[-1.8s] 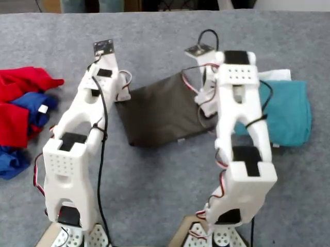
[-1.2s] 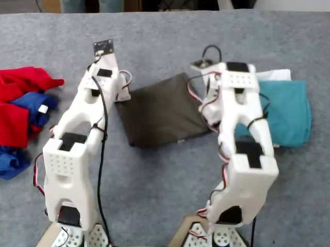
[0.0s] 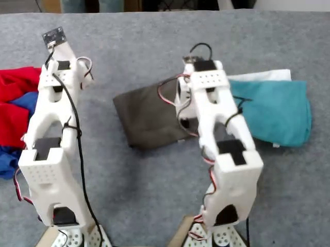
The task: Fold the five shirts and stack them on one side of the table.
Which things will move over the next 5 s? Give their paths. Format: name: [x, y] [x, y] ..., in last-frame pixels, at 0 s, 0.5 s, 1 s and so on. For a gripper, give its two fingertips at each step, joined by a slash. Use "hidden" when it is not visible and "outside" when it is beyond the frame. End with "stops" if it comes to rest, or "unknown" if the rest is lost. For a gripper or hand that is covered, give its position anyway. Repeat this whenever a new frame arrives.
olive green shirt: [164, 111] [163, 111] [163, 111] [161, 109] [211, 102] [259, 102] [266, 106] stops
red shirt: [15, 103] [15, 103] [15, 103] [15, 103] [15, 103] [15, 103] [15, 103] [15, 103] [15, 102] [19, 91] [31, 69]
blue printed shirt: [18, 131] [18, 131] [18, 131] [18, 131] [18, 131] [18, 131] [18, 131] [18, 131] [18, 131] [21, 130] [27, 128]
teal shirt: [268, 112] [268, 112] [268, 112] [268, 112] [268, 112] [276, 113] stops
left gripper: [75, 91]/[80, 89] [76, 91]/[80, 90] [76, 91]/[80, 90] [76, 91]/[80, 90] [76, 91]/[80, 90] [76, 91]/[80, 90] [76, 91]/[80, 90] [45, 98]/[52, 94] [3, 108]/[13, 99] outside [13, 25]/[18, 24]
right gripper: [186, 129]/[199, 117] [184, 129]/[194, 117] [187, 125]/[191, 122] [188, 114]/[192, 112] [232, 104]/[236, 103] [290, 107]/[293, 106] [300, 113]/[304, 112] [302, 112]/[311, 107] [289, 110]/[298, 105] [273, 111]/[282, 107] [272, 113]/[282, 109]

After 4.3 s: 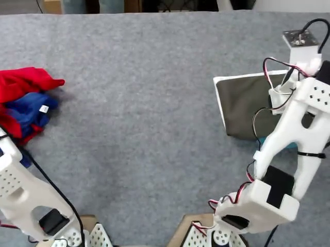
red shirt: [14, 100] [26, 78] [63, 83] [115, 120] [128, 130] [127, 131] [135, 130] [148, 129] [159, 130] [166, 131] [166, 131]
blue printed shirt: [18, 131] [24, 129] [43, 131] [65, 138] [68, 142] [66, 143] [47, 142] [30, 141] [20, 139] [14, 138] [14, 138]
left gripper: outside outside [78, 61]/[82, 61] [169, 118]/[176, 117] [106, 128]/[121, 121] [45, 156]/[55, 153] [16, 160]/[20, 161] outside outside outside outside
right gripper: [273, 110]/[283, 106] [273, 112]/[282, 108] [272, 113]/[282, 109] [264, 112]/[274, 107] [201, 125]/[210, 116] [144, 141]/[150, 132] [154, 130]/[158, 126] [155, 120]/[161, 115] [141, 116]/[150, 108] [117, 128]/[127, 116] [94, 145]/[102, 134]

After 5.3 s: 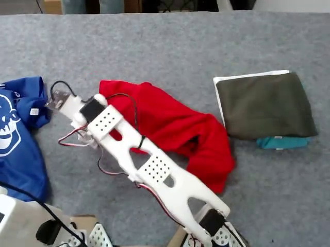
red shirt: [166, 131] [166, 130] [114, 156] [95, 169] [125, 162] stops
left gripper: outside outside outside outside [0, 167]/[10, 157] [37, 158]/[49, 149] [73, 172]/[82, 172] [78, 171]/[86, 171] [75, 165]/[81, 164] [71, 159]/[78, 157] [75, 159]/[82, 158]
right gripper: [95, 141]/[101, 134] [94, 123]/[97, 120] [56, 100]/[62, 92] [77, 89]/[83, 81] [188, 99]/[191, 96] [189, 102]/[193, 100] stops

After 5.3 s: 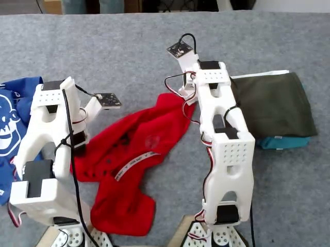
red shirt: [127, 164] [125, 153] [122, 144] [122, 144] [122, 144] [122, 144] [121, 144] [119, 143] [116, 142] [114, 140] [114, 139]
left gripper: [77, 156]/[82, 156] [57, 125]/[61, 123] [25, 102]/[29, 100] [64, 116]/[72, 114] [91, 117]/[101, 118] [105, 116]/[115, 119] [105, 117]/[111, 119] [101, 116]/[105, 118] [91, 114]/[95, 116] [79, 109]/[86, 109] [70, 101]/[79, 100]

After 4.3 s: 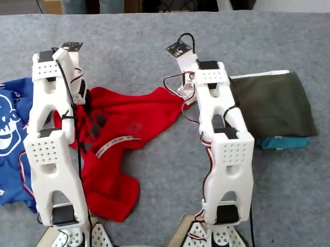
left gripper: [83, 112]/[88, 113] [74, 104]/[82, 104] [65, 96]/[75, 94] [58, 90]/[70, 87] [62, 91]/[73, 88] [63, 91]/[74, 89] [61, 90]/[71, 89] [61, 90]/[73, 88] [65, 90]/[76, 87] [64, 88]/[72, 86] [60, 86]/[64, 85]
right gripper: [188, 101]/[191, 98] [187, 101]/[191, 98] [187, 101]/[191, 98] [187, 101]/[190, 98] [187, 101]/[190, 98] [187, 101]/[190, 98] [187, 101]/[190, 98] [187, 101]/[190, 98] [187, 101]/[190, 98] [186, 97]/[189, 95] [185, 92]/[188, 89]

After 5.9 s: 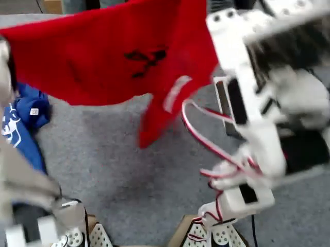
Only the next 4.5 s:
red shirt: [129, 59] [173, 116] [159, 113] [145, 110] [131, 107] [130, 110] [129, 113] [128, 116] [124, 88] [158, 103]
left gripper: [0, 38]/[3, 37] [0, 142]/[0, 139] [15, 126]/[17, 125] [31, 111]/[34, 110] [46, 96]/[51, 96] [45, 96]/[50, 96] [44, 96]/[48, 96] [42, 96]/[47, 96] [18, 55]/[22, 54] [4, 108]/[5, 106]
right gripper: [217, 0]/[224, 0] [286, 0]/[296, 0] [253, 19]/[262, 18] [221, 37]/[227, 35] [188, 56]/[192, 53] [187, 63]/[191, 61] [186, 71]/[191, 68] [186, 78]/[190, 76] [202, 18]/[209, 16] [274, 19]/[286, 14]

